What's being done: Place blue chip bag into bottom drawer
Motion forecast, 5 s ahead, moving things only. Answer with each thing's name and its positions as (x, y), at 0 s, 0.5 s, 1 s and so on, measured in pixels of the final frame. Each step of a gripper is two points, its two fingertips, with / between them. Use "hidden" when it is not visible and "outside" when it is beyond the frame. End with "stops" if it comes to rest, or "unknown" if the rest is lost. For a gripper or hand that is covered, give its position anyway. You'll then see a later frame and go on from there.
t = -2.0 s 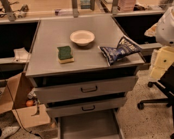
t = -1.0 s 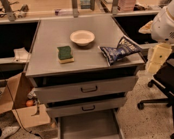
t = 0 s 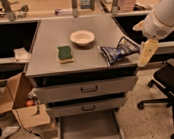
blue chip bag: (120, 51) (120, 51) (120, 51) (120, 51) (120, 51) (120, 51) (120, 51) (119, 51) (118, 50) (118, 49) (118, 48)
robot gripper: (141, 65)/(133, 28) (136, 63)/(128, 28) (132, 61)/(124, 28) (127, 59)/(119, 27) (122, 55)/(113, 25) (122, 57)/(114, 28) (125, 62)/(118, 33) (121, 61)/(115, 35) (117, 59)/(113, 39) (116, 56)/(113, 42) (115, 53)/(113, 44)

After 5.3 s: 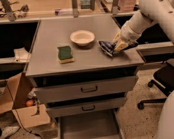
blue chip bag: (117, 47) (124, 43) (130, 42) (129, 42) (132, 45) (142, 56) (145, 62) (145, 73) (143, 81) (141, 88) (139, 95)
robot gripper: (114, 52)/(113, 45) (119, 46)/(118, 42) (123, 45)/(123, 41) (123, 45)/(122, 41) (125, 48)/(125, 43) (134, 59)/(133, 54) (136, 65)/(135, 59) (136, 75)/(135, 70) (135, 83)/(134, 78) (133, 90)/(132, 86) (131, 97)/(130, 93)

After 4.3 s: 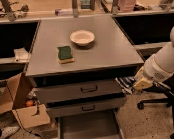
blue chip bag: (142, 85) (140, 93) (134, 102) (128, 111) (125, 117) (120, 125) (117, 126) (115, 126) (113, 128) (111, 131) (106, 135)
robot gripper: (134, 88)/(133, 83) (132, 95)/(131, 91) (127, 104)/(126, 100) (122, 112)/(121, 109) (119, 118)/(118, 115) (113, 126)/(113, 123) (111, 126)/(110, 123) (109, 126)/(108, 123) (108, 128)/(107, 125) (105, 131)/(104, 128) (101, 134)/(100, 132)

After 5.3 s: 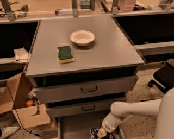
blue chip bag: (103, 137) (101, 137) (98, 138) (98, 138) (96, 138) (95, 137) (94, 136) (94, 138) (94, 138) (94, 138) (93, 137)
robot gripper: (98, 137)/(98, 134) (97, 137)/(96, 135) (95, 138)/(94, 136) (94, 138)/(93, 136) (93, 138)/(92, 138) (91, 137)/(91, 135) (91, 135)/(90, 133) (91, 138)/(90, 136) (92, 138)/(91, 138) (91, 138)/(90, 136) (89, 138)/(89, 134)

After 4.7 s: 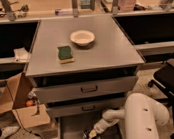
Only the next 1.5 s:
robot gripper: (90, 137)/(89, 135) (89, 138)/(89, 134) (87, 138)/(88, 132) (86, 138)/(88, 131)

